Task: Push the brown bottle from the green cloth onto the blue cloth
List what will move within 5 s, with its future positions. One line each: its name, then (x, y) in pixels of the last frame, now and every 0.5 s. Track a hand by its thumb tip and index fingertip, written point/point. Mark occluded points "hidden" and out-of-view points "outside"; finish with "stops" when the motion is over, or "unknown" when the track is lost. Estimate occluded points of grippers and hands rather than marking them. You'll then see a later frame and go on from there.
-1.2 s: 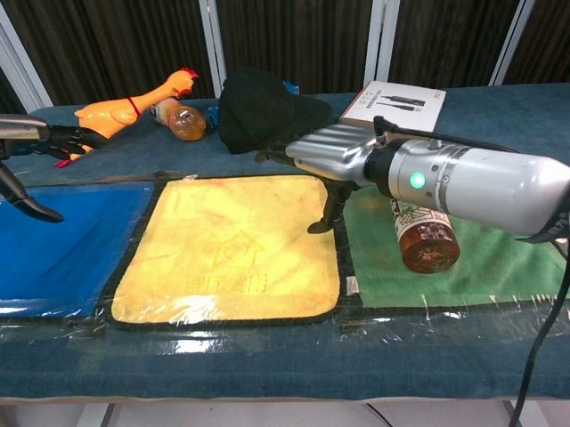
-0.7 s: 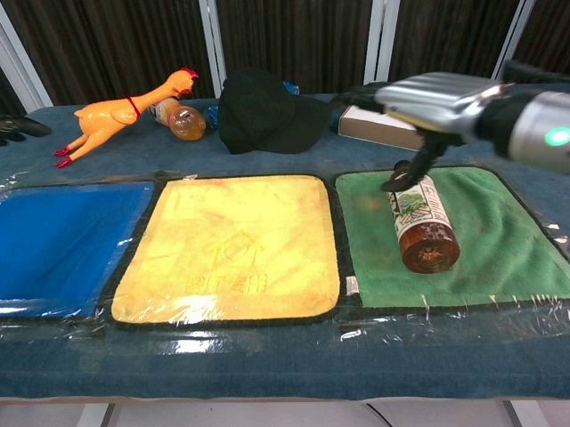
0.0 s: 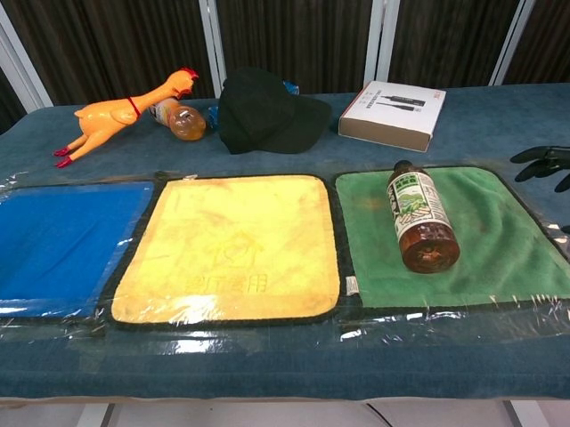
brown tea bottle: (421, 219) (421, 219) (419, 219) (407, 219) (373, 219) (332, 219) (286, 220) (239, 221) (194, 222) (144, 223) (89, 226)
right robot hand: (562, 230)/(511, 160) (526, 214)/(481, 165) (489, 188)/(452, 159) (460, 188)/(428, 163) (422, 187)/(395, 163) (375, 186)/(354, 162) (323, 190)/(309, 162) (273, 194)/(266, 165) (223, 202)/(223, 172) (167, 209)/(175, 175) (116, 220)/(130, 181)

